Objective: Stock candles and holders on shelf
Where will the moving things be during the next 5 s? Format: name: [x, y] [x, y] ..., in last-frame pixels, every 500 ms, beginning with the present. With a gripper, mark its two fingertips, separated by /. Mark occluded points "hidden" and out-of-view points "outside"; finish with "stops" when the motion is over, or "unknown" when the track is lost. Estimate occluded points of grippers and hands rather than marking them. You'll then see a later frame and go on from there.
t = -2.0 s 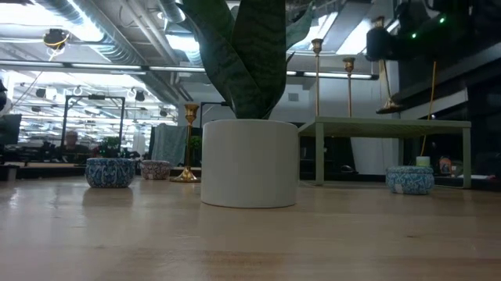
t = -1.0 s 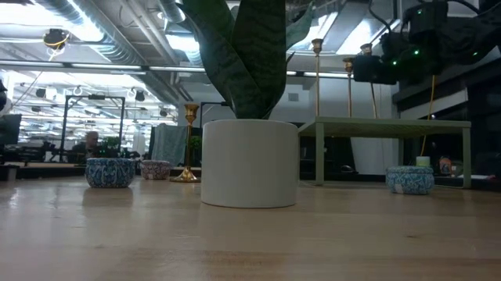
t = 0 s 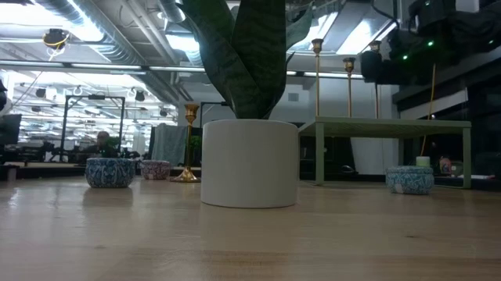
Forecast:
short gold candle holder: [189, 144] [189, 144] [189, 144] [189, 144] [189, 144] [189, 144] [189, 144] [189, 144] [189, 144] [189, 144] [202, 109]
robot's left gripper: outside outside outside outside [212, 1]/outside [199, 44]/[201, 38] [171, 85]/[174, 81] [174, 127]/[179, 127] [186, 134]/[192, 134] [190, 137]/[192, 137] [202, 107]/[202, 107]
robot's right gripper: [365, 80]/[377, 82] [380, 71]/[393, 77] [374, 48]/[380, 62] outside/[371, 17] outside outside/[342, 13] outside/[340, 18] [346, 1]/[340, 24] [345, 3]/[340, 25] [343, 6]/[339, 27] [340, 11]/[337, 32]

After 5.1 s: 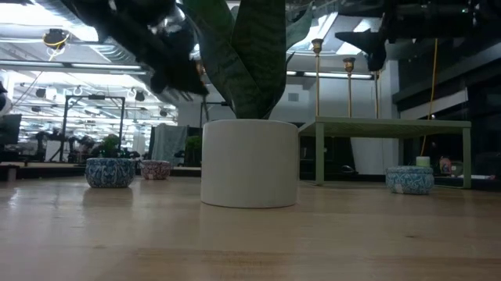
short gold candle holder: [205, 100] hidden hidden hidden hidden hidden hidden hidden [395, 37] [421, 61] [428, 76]
robot's left gripper: [204, 93]/[205, 92] [208, 42]/[209, 42] [206, 14]/[206, 13] [217, 3]/[218, 2] outside outside outside outside outside outside outside
robot's right gripper: [337, 14]/[334, 35] outside/[295, 5] outside/[249, 8] outside/[231, 8] outside/[231, 12] [232, 5]/[232, 6] outside outside [394, 42]/[396, 42] [418, 68]/[420, 68] [421, 81]/[424, 81]

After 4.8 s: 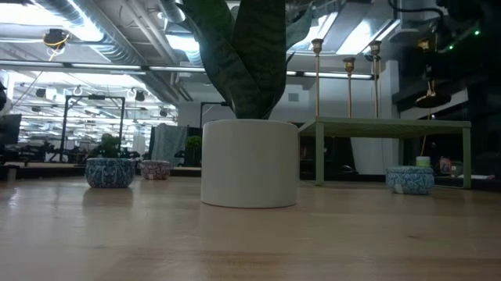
short gold candle holder: [431, 73] [424, 79] [414, 87] [409, 93] stops
robot's right gripper: [425, 78]/[427, 78] [419, 83]/[422, 83] [405, 93]/[407, 93] [401, 104]/[403, 104] [401, 107]/[406, 107] [400, 99]/[405, 99] [405, 91]/[411, 92] [400, 93]/[418, 93] [417, 92]/[435, 96] [424, 97]/[425, 97] [423, 117]/[423, 117]

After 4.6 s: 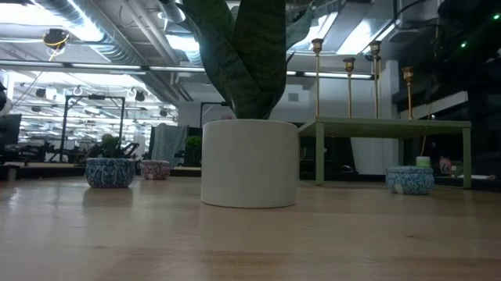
robot's left gripper: outside outside outside outside outside outside outside [207, 8]/[211, 1] [202, 17]/[206, 9] [183, 55]/[187, 50] [165, 109]/[175, 105]
robot's right gripper: [424, 103]/[425, 103] [423, 120]/[423, 120] [415, 128]/[416, 128] [413, 127]/[413, 127] [409, 125]/[410, 125] [408, 112]/[411, 113] [391, 68]/[396, 83] [392, 34]/[392, 53] outside/[370, 19] outside/[341, 13] outside/[326, 24]

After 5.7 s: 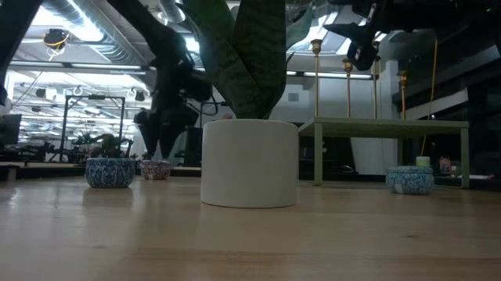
pink patterned candle tin: [155, 170] [154, 170] [167, 152] [188, 83] hidden hidden hidden hidden hidden [233, 2] hidden
robot's left gripper: [150, 152]/[162, 154] [147, 164]/[158, 167] [161, 148]/[170, 149] [182, 87]/[192, 76] [225, 34]/[232, 13] [240, 6]/outside [233, 2]/outside [232, 2]/outside [231, 5]/outside [229, 13]/outside outside
robot's right gripper: [328, 4]/[323, 28] [327, 7]/[323, 29] [325, 10]/[321, 32] [322, 2]/[318, 23] outside outside outside outside outside outside outside

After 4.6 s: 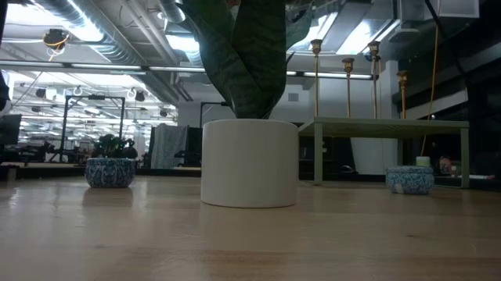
pink patterned candle tin: [233, 2] hidden hidden hidden hidden hidden [340, 63] [340, 88] [341, 102] [339, 109] [337, 110]
robot's left gripper: [229, 12]/outside outside outside [238, 11]/outside [248, 11]/outside [237, 36]/[245, 9] [236, 40]/[245, 15] stops
robot's right gripper: outside outside outside outside outside [326, 6]/[323, 12] [349, 69]/[350, 65] [343, 98]/[346, 90] [344, 107]/[347, 97] [338, 112]/[347, 101] [326, 94]/[337, 91]

